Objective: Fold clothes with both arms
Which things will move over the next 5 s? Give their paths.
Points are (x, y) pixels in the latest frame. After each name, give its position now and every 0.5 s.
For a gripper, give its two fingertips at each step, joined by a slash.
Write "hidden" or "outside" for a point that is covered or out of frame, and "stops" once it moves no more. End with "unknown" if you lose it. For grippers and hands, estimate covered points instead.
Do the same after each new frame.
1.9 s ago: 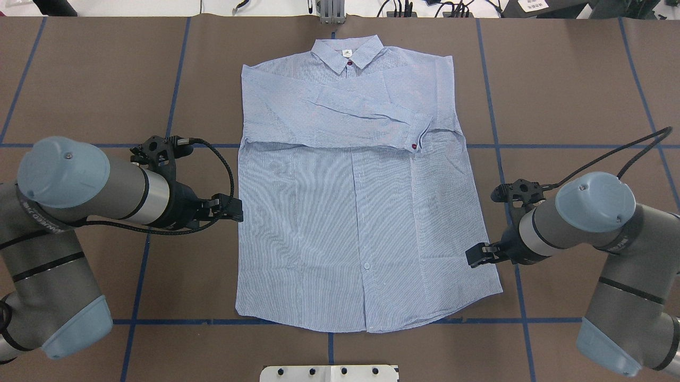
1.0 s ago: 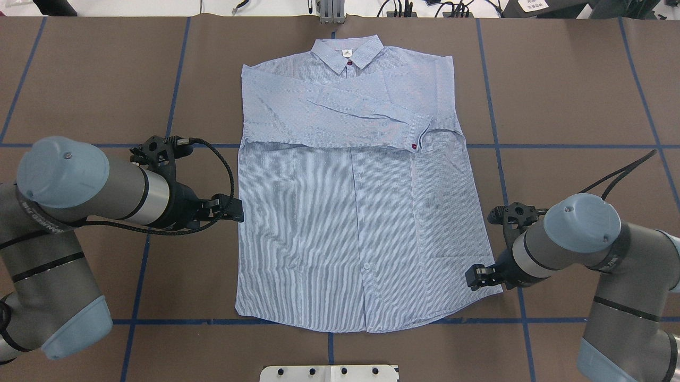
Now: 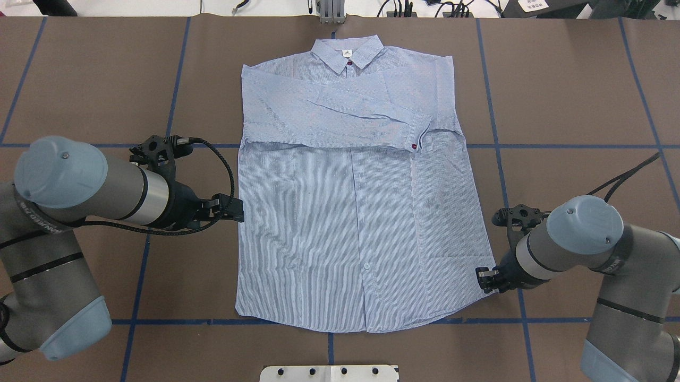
robot's right gripper: (484, 288)/(500, 288) (492, 290)/(502, 290) (493, 292)/(509, 292) (492, 295)/(507, 295) (488, 296)/(506, 296) (486, 296)/(509, 295) (487, 296)/(508, 295) (492, 296)/(503, 296) (498, 296)/(498, 296) (498, 296)/(498, 296) (483, 298)/(516, 297)

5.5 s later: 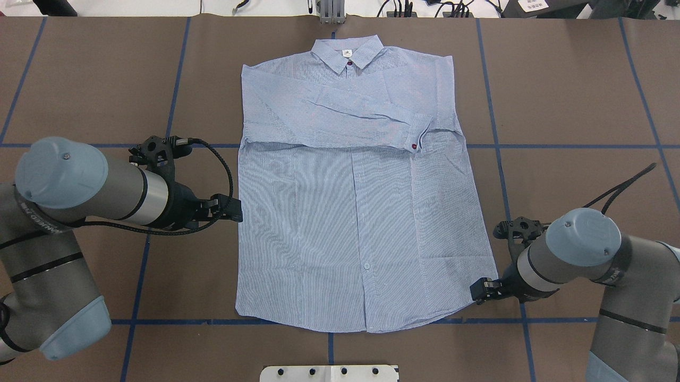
robot's left gripper: (200, 224)/(240, 217) (200, 224)/(240, 217) (200, 224)/(240, 217) (200, 224)/(240, 217) (199, 224)/(239, 217) (199, 224)/(239, 217) (198, 224)/(238, 217) (197, 225)/(237, 218) (200, 233)/(240, 225) (221, 283)/(261, 269) (223, 310)/(263, 295)
robot's right gripper: (479, 300)/(518, 298) (479, 302)/(515, 300) (479, 302)/(514, 301) (480, 298)/(515, 298) (477, 295)/(510, 294) (478, 294)/(506, 293) (483, 294)/(498, 294) (487, 293)/(490, 293) (484, 290)/(485, 290) (476, 282)/(477, 282) (476, 276)/(477, 276)

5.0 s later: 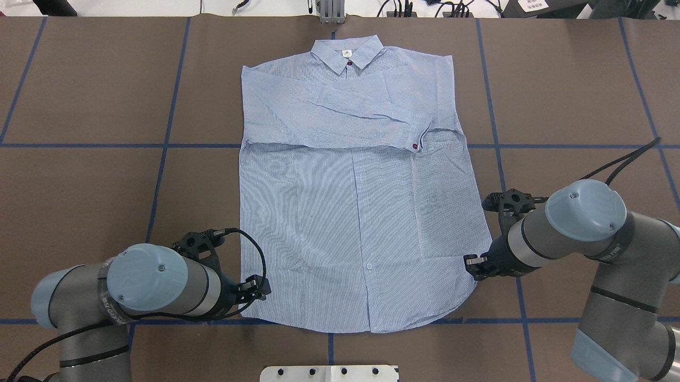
light blue striped shirt: (358, 193) (358, 193) (358, 193) (358, 193) (358, 193) (357, 194) (353, 201) (356, 233) (354, 270) (351, 262) (349, 234)
robot's left gripper: (223, 310)/(263, 295) (227, 309)/(258, 297) (234, 305)/(252, 298) (237, 304)/(248, 300) (244, 301)/(244, 301) (240, 302)/(241, 302) (227, 308)/(228, 308) (219, 339)/(219, 339) outside (204, 360)/(205, 360) (196, 301)/(196, 301)
robot's right gripper: (476, 275)/(477, 275) (476, 273)/(477, 273) (477, 272)/(478, 272) (477, 272)/(478, 272) (477, 272)/(478, 272) (477, 272)/(478, 272) (482, 280)/(483, 280) (511, 311)/(513, 311) (528, 346)/(529, 346) (506, 322)/(507, 322) (504, 257)/(505, 258)

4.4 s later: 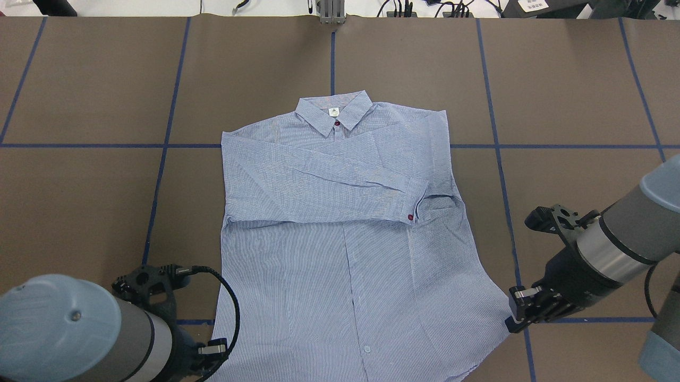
light blue striped shirt: (352, 265) (349, 237) (346, 209) (344, 192) (343, 183) (341, 175) (339, 169) stops
robot's left gripper: (204, 368)/(204, 368) (197, 305)/(198, 305) (187, 261)/(187, 260) (208, 213)/(208, 213) (200, 175)/(200, 175) (212, 144)/(212, 144) (212, 113)/(212, 113) (214, 100)/(214, 100) (210, 103)/(211, 102) stops
robot's right gripper: (510, 328)/(511, 328) (503, 264)/(504, 264) (500, 207)/(501, 207) (468, 162)/(469, 162) (464, 121)/(465, 121) (449, 92)/(450, 93) (436, 73)/(437, 74) (438, 73)/(439, 73) (436, 89)/(437, 90) (437, 102)/(438, 102) (436, 99)/(437, 100)

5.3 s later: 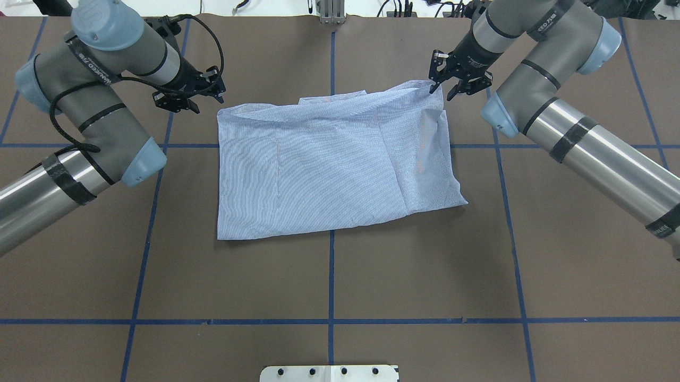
light blue striped shirt: (339, 163) (339, 163) (339, 163) (339, 163) (339, 163) (339, 163) (352, 172) (401, 203) (423, 240) (428, 261) (428, 265)
robot's left gripper: (200, 109)/(219, 101) (177, 108)/(214, 92) (168, 108)/(209, 92) (167, 108)/(209, 91) (167, 109)/(209, 92) (167, 108)/(208, 91) (167, 108)/(208, 91) (166, 108)/(208, 91) (167, 108)/(208, 90) (166, 113)/(208, 95) (210, 170)/(253, 156)
robot's right gripper: (433, 91)/(446, 97) (434, 90)/(467, 105) (436, 153)/(470, 167) (437, 179)/(472, 191) (437, 190)/(465, 199) (450, 196)/(451, 196) (456, 192)/(457, 192) (526, 244)/(527, 244) (542, 324)/(542, 324) (527, 380)/(537, 378) (491, 311)/(519, 310)

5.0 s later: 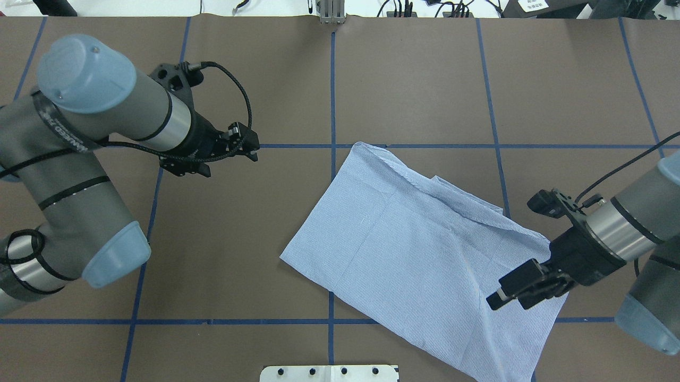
light blue striped shirt: (428, 265) (428, 265) (428, 265) (428, 265) (428, 265) (428, 265) (428, 265) (426, 261) (396, 239) (377, 210) (368, 190)
robot's left gripper: (213, 175)/(256, 161) (270, 270)/(312, 255) (277, 274)/(313, 260) (280, 269)/(309, 258) (278, 259)/(303, 249) (276, 254)/(300, 244) (284, 251)/(296, 246) (289, 234)/(289, 234) (275, 161)/(275, 160) (290, 95)/(290, 95) (301, 70)/(301, 70)
robot's right gripper: (491, 305)/(519, 305) (494, 212)/(523, 218) (492, 190)/(521, 196) (492, 187)/(521, 194) (492, 187)/(521, 194) (492, 187)/(522, 194) (493, 187)/(523, 195) (496, 183)/(526, 191) (503, 174)/(532, 182) (507, 169)/(536, 178) (509, 167)/(538, 177)

